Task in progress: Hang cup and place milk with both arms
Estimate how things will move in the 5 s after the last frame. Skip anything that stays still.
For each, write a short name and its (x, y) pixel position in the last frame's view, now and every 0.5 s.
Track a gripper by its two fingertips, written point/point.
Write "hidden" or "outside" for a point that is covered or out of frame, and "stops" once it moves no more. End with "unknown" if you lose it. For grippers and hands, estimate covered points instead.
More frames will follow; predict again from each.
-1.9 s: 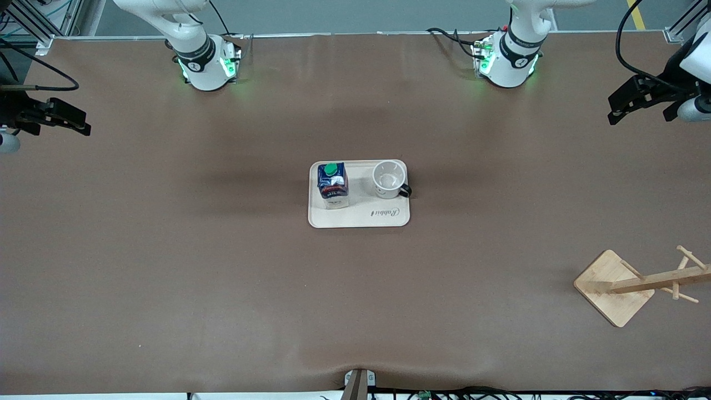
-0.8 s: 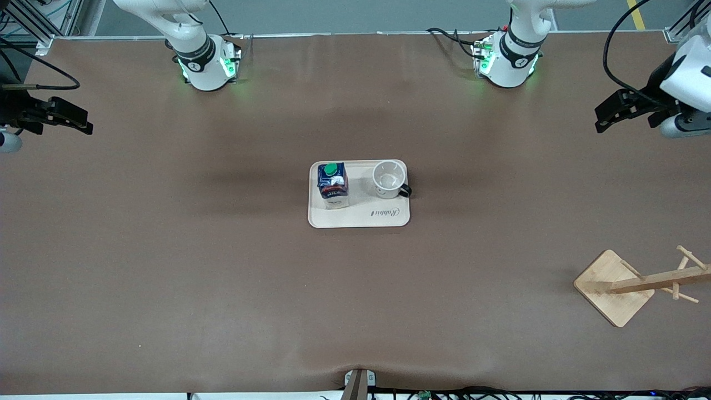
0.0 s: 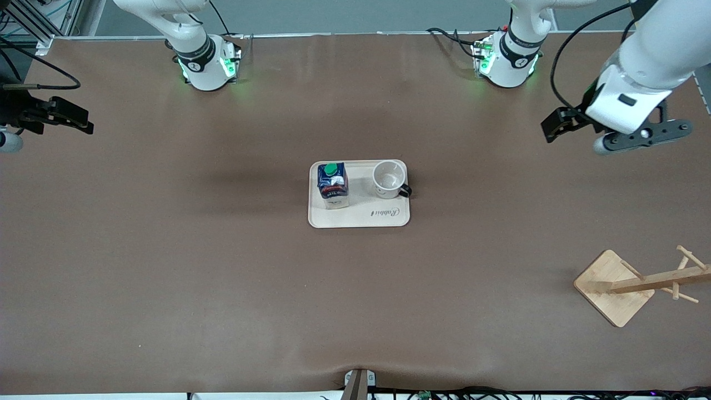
white smiley mug with black handle: (390, 179) (390, 179) (390, 179) (390, 179) (390, 179) (390, 179) (390, 179) (390, 179) (387, 182) (382, 190) (386, 199)
robot's left gripper: (548, 139)/(592, 129) (505, 146)/(545, 134) (479, 152)/(517, 140) (462, 154)/(500, 142) (437, 169)/(471, 155) (410, 178)/(440, 162) (392, 183)/(419, 165) (385, 177)/(407, 158) (384, 179)/(399, 165) (390, 179)/(392, 178) (394, 190)/(395, 189)
robot's right gripper: (45, 130)/(90, 129) (45, 130)/(90, 129) (45, 130)/(91, 129) (45, 130)/(91, 129) (46, 130)/(91, 130) (47, 130)/(92, 130) (49, 130)/(94, 130) (50, 130)/(95, 130) (54, 131)/(99, 130) (63, 135)/(106, 133) (68, 134)/(110, 134)

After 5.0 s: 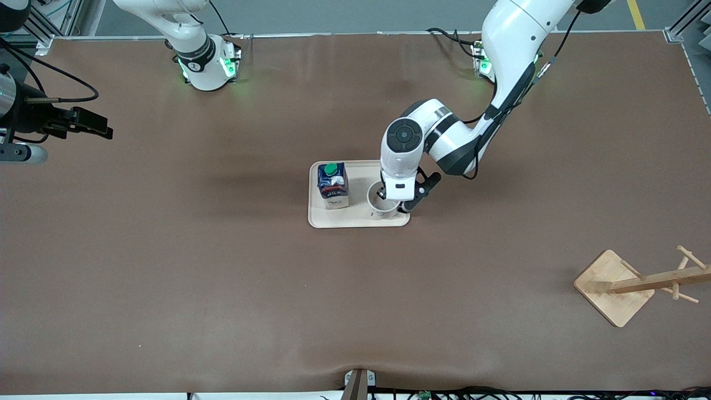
white smiley mug with black handle: (384, 199) (401, 201) (422, 202) (455, 205) (507, 211) (568, 207) (595, 209) (619, 211) (643, 214) (663, 219) (673, 224)
blue milk carton with green cap: (333, 184) (333, 184) (333, 184) (333, 184) (333, 184) (333, 184) (332, 185) (330, 186) (326, 186) (291, 186) (232, 195)
robot's left gripper: (393, 189)/(394, 188) (406, 192)/(407, 190) (435, 189)/(437, 188) (470, 197)/(472, 196) (522, 205)/(524, 204) (589, 206)/(591, 206) (634, 205)/(637, 206) (650, 209)/(653, 210) (667, 220)/(670, 221) (691, 226)/(694, 227) (703, 232)/(707, 233)
robot's right gripper: (68, 134)/(110, 134) (69, 134)/(111, 134) (107, 129)/(145, 133) (183, 146)/(220, 151) (265, 159)/(299, 166) (312, 167)/(344, 174) (317, 175)/(349, 179) (319, 178)/(344, 182) (310, 179)/(333, 184) (274, 174)/(297, 181) (208, 188)/(231, 195)

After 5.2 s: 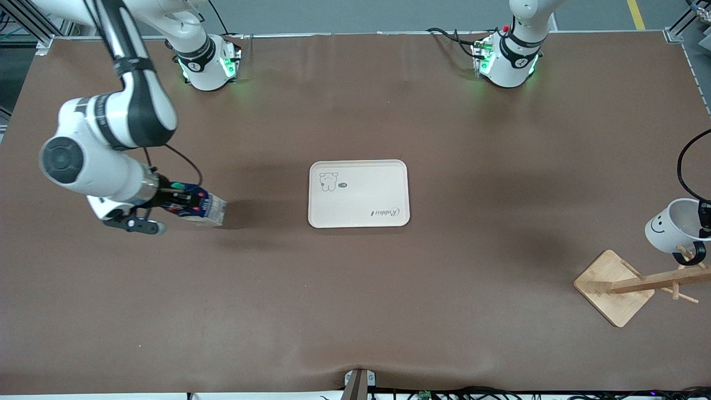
white smiley mug with black handle: (678, 228) (665, 273) (668, 254) stops
blue milk carton with green cap: (194, 203) (142, 202) (139, 198) (144, 201) stops
robot's left gripper: (704, 235)/(707, 236) (691, 235)/outside (657, 217)/(704, 226) (634, 192)/(681, 193) (618, 178)/(667, 177) (621, 176)/(671, 175) (610, 160)/(663, 158) (613, 157)/(666, 155) (622, 158)/(673, 155) stops
robot's right gripper: (172, 198)/(194, 203) (119, 198)/(142, 201) (117, 193)/(138, 197) (122, 197)/(144, 200) (120, 197)/(144, 201) (116, 195)/(145, 200) (118, 191)/(148, 195) (118, 185)/(148, 189) (110, 185)/(141, 190) (106, 182)/(138, 184) (85, 174)/(123, 171)

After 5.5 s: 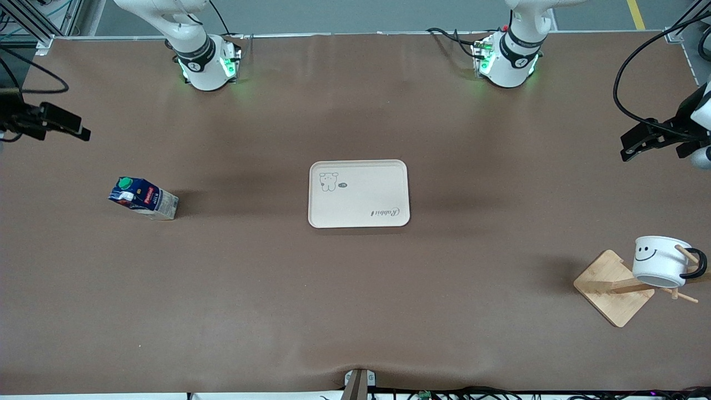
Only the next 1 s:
robot's right gripper: (47, 137)/(88, 138) (33, 125)/(77, 125) (28, 128)/(73, 130)

